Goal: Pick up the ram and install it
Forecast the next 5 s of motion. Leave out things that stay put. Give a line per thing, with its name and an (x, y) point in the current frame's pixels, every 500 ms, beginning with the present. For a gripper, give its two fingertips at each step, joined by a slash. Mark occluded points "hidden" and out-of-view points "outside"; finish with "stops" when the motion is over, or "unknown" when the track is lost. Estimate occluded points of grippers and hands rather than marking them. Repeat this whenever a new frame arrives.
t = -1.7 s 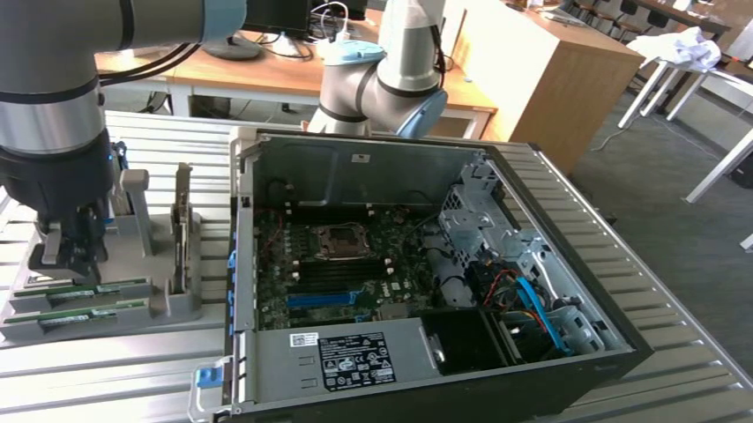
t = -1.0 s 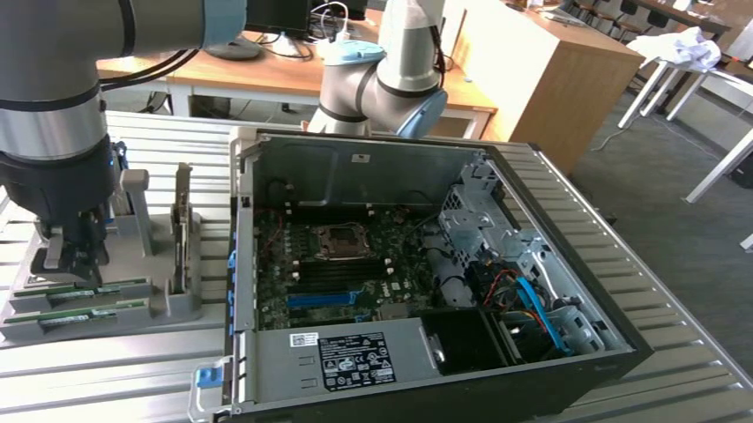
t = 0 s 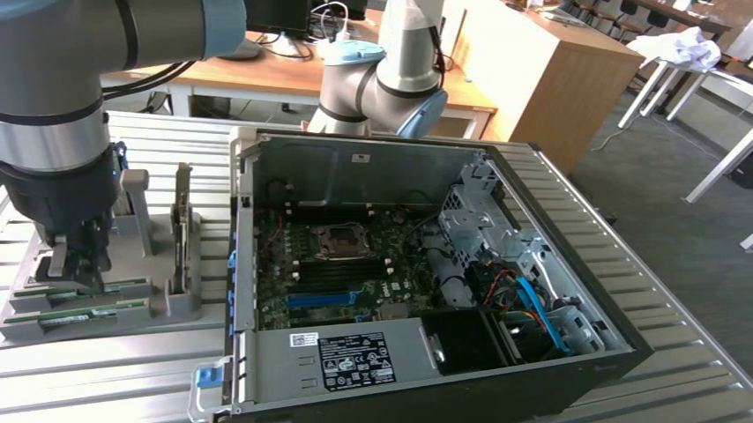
gripper: (99, 272)/(93, 292) (100, 275)/(94, 295) (101, 278)/(95, 298) (101, 280)/(95, 300) (101, 282)/(96, 301) (102, 284)/(96, 303) (101, 285)/(96, 304) (98, 287)/(92, 306) stops

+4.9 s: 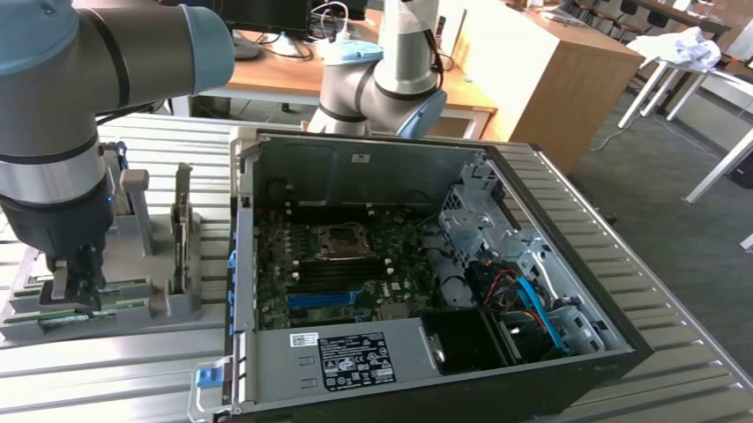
gripper: (94, 291)/(90, 310) (95, 288)/(90, 307) (93, 288)/(88, 307) (89, 290)/(85, 308) (89, 292)/(85, 311) (90, 295)/(86, 313) (90, 297)/(86, 316) (90, 300)/(86, 319) (91, 303)/(87, 321) stops

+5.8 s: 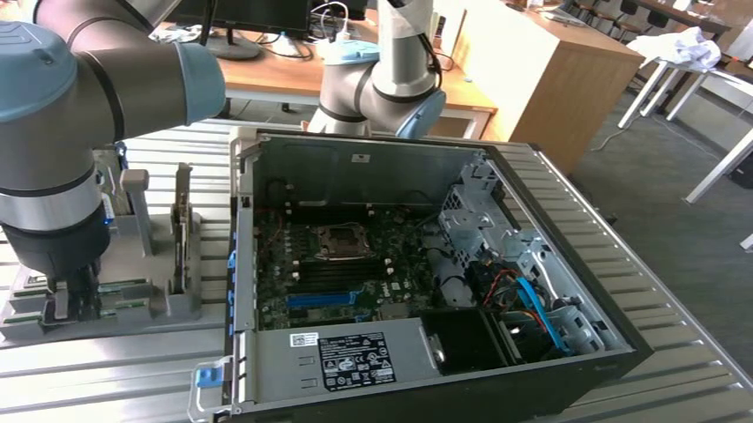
green RAM stick: (75, 315) (75, 314) (75, 314) (74, 313) (74, 311) (71, 306) (68, 300) (65, 294) (61, 287) (59, 281) (55, 272)
gripper: (92, 309)/(89, 322) (91, 314)/(90, 316) (91, 314)/(90, 316) (91, 314)/(90, 316) (89, 311)/(89, 313) (86, 304)/(86, 306) (83, 297)/(83, 299) (80, 291)/(80, 293) (78, 284)/(77, 286) (75, 278)/(74, 279) (72, 270)/(71, 272)

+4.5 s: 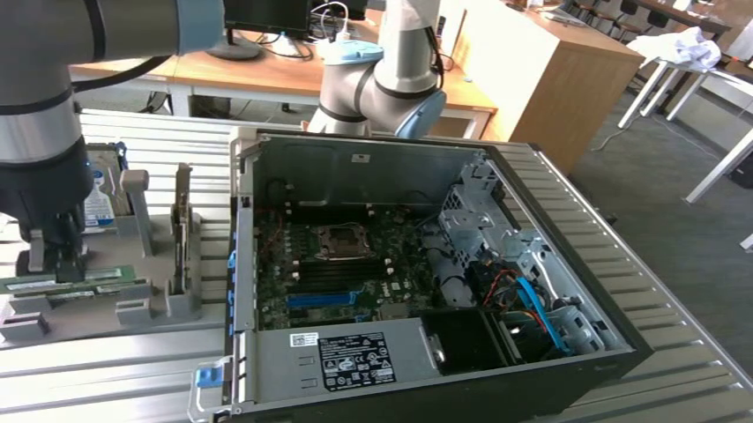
green RAM stick: (59, 281) (55, 272) (51, 264) (50, 264) (49, 264) (48, 263) (48, 263) (48, 263) (47, 263) (43, 255) (36, 242)
gripper: (75, 278)/(74, 279) (72, 270)/(71, 272) (69, 263)/(68, 265) (68, 261)/(68, 263) (67, 261)/(67, 263) (66, 261)/(65, 263) (65, 262)/(65, 263) (65, 261)/(65, 263) (65, 261)/(65, 263) (63, 255)/(62, 257) (57, 242)/(56, 244)

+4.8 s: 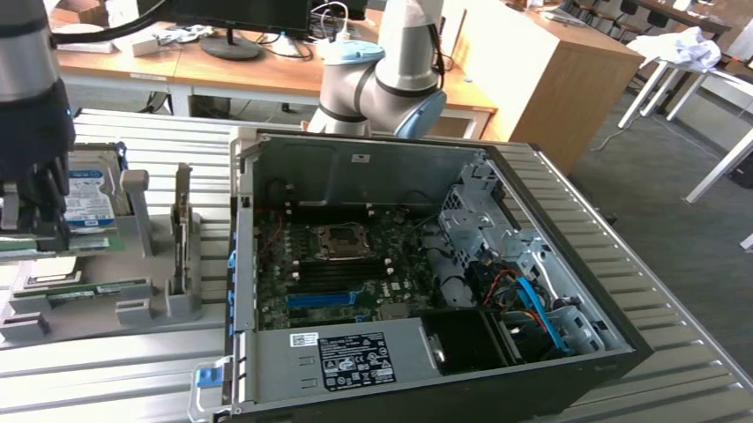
green RAM stick: (39, 247) (33, 234) (27, 222) (22, 210) (20, 204) (19, 202) (21, 202) (28, 202) (35, 202) (42, 203) (50, 203)
gripper: (59, 247)/(58, 248) (54, 236)/(53, 237) (47, 220)/(46, 221) (41, 206)/(40, 208) (38, 198)/(37, 200) (37, 198)/(37, 199) (39, 198)/(38, 199) (47, 198)/(46, 200) (52, 198)/(52, 200) (56, 198)/(56, 200) (66, 199)/(66, 200)

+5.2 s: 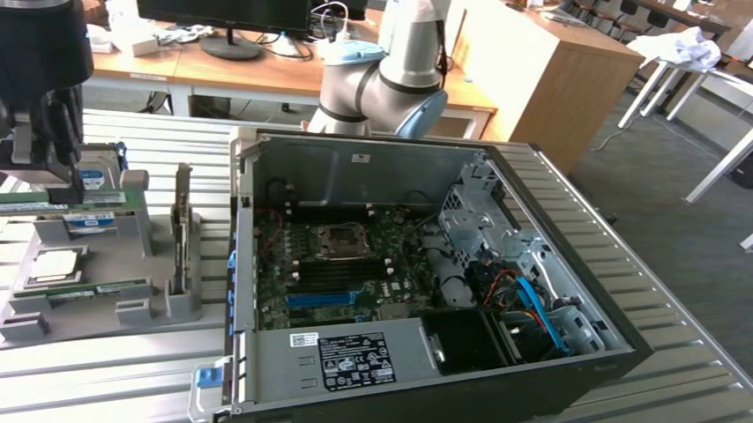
green RAM stick: (53, 203) (62, 203) (70, 203) (79, 203) (88, 203) (99, 203) (109, 203) (119, 203) (130, 203) (141, 203) (152, 203)
gripper: (70, 199)/(70, 200) (81, 199)/(81, 200) (88, 199)/(88, 201) (97, 199)/(97, 201) (106, 199)/(106, 201) (116, 199)/(116, 201) (126, 199)/(126, 201) (137, 200)/(137, 201) (149, 200)/(149, 201) (161, 200)/(161, 201) (168, 200)/(168, 202)

